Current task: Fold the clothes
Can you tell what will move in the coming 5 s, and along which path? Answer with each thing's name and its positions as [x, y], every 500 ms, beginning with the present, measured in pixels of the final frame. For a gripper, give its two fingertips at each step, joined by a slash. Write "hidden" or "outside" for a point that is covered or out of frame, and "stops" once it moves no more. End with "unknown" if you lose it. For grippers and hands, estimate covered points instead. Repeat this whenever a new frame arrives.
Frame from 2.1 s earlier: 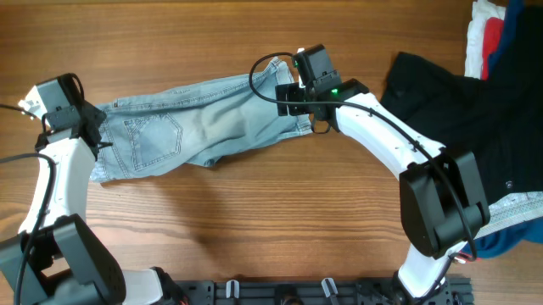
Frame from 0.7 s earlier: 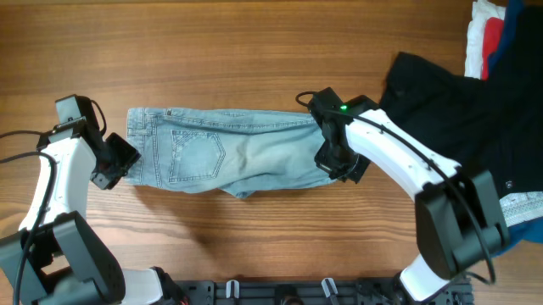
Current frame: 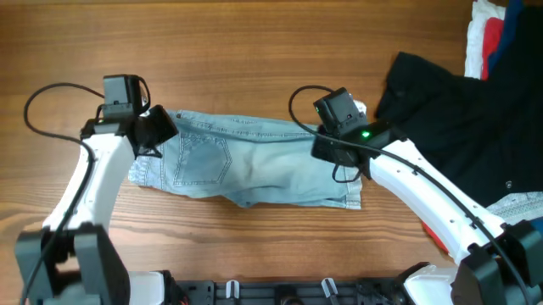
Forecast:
light blue denim shorts: [248, 159] [250, 158] [259, 162] [261, 163] [267, 165] [257, 161] [244, 155] [230, 149] [245, 148] [245, 152] [251, 155]
robot's left gripper: [155, 134]/[171, 124] [155, 133]/[170, 123] [145, 146]/[162, 134] [136, 155]/[171, 138] [172, 155]/[177, 152] [154, 130]/[155, 130] [143, 122]/[144, 122] [149, 124]/[150, 124] [191, 119]/[192, 118] [226, 112]/[227, 111] [239, 124]/[249, 121]
robot's right gripper: [320, 144]/[336, 148] [320, 122]/[332, 124] [342, 127]/[359, 135] [357, 139]/[379, 148] [356, 139]/[379, 148] [299, 157]/[299, 157] [226, 190]/[226, 190] [241, 184]/[242, 184] [327, 176]/[328, 176] [297, 189]/[297, 189] [303, 197]/[305, 197]

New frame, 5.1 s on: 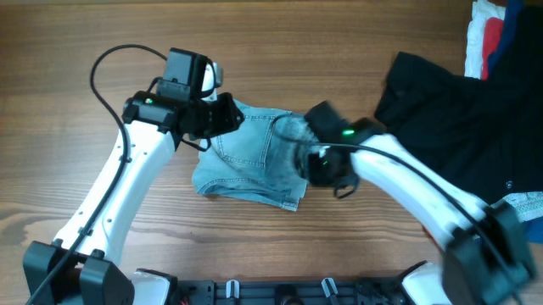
light blue denim shorts: [253, 156] [256, 155] [254, 161] [253, 173] [250, 177] [245, 182] [250, 178] [250, 176] [216, 161] [118, 115] [117, 119]
robot's left gripper: [234, 121]/[244, 118] [204, 139]/[214, 136] [202, 178]/[210, 176] [204, 209]/[212, 206] [184, 117]/[204, 113] [186, 192]/[196, 190] [182, 157]/[215, 146] [225, 147]/[246, 144] [168, 132]/[169, 132] [77, 101]/[80, 100] [62, 127]/[91, 110]
robot's right gripper: [319, 186]/[323, 186] [304, 172]/[310, 172] [315, 180]/[320, 181] [299, 141]/[308, 141] [307, 150]/[319, 150] [290, 201]/[302, 200] [309, 163]/[323, 163] [309, 163]/[323, 164] [316, 158]/[331, 159] [320, 162]/[336, 162] [320, 162]/[336, 162]

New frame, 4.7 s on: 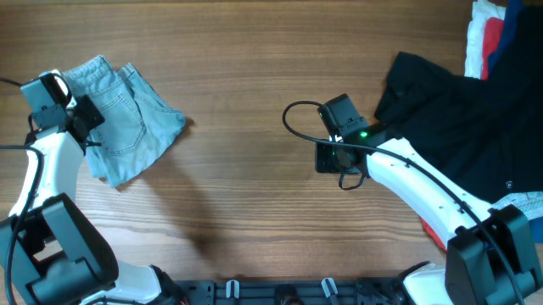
light blue denim shorts: [121, 119] [113, 119] [89, 117] [62, 116] [57, 116] [49, 115] [41, 115] stops
robot's left gripper: [78, 113]/[85, 109] [117, 93]/[133, 87] [174, 140]/[181, 137] [111, 139]/[119, 134] [111, 105]/[116, 102] [103, 125]/[107, 121] [87, 126]/[103, 112] [210, 121]/[245, 121] [193, 147]/[233, 142] [144, 147]/[194, 146] [128, 154]/[180, 150]
robot's right gripper: [320, 162]/[336, 162] [320, 162]/[336, 162] [321, 164]/[337, 164] [321, 165]/[337, 165] [321, 165]/[338, 166] [321, 166]/[338, 166] [319, 166]/[339, 167] [305, 143]/[343, 146] [354, 98]/[400, 102] [379, 147]/[425, 151] [370, 146]/[415, 152]

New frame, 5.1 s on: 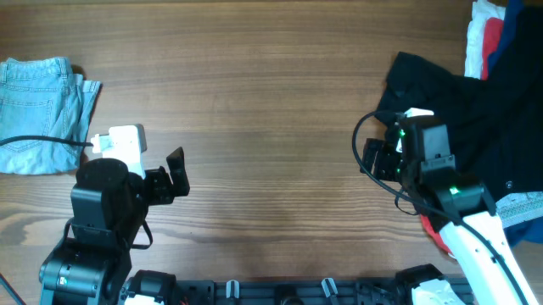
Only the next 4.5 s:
robot's left gripper: [128, 154]/[180, 150] [128, 154]/[180, 150] [128, 154]/[180, 151] [128, 154]/[180, 151] [128, 154]/[180, 151] [128, 154]/[180, 151] [129, 185]/[175, 178] [126, 159]/[171, 154] [137, 163]/[180, 160] [137, 163]/[180, 160]
robot's right gripper: [368, 148]/[412, 154] [385, 168]/[430, 175] [383, 172]/[430, 170] [371, 162]/[418, 152] [375, 161]/[422, 152] stops

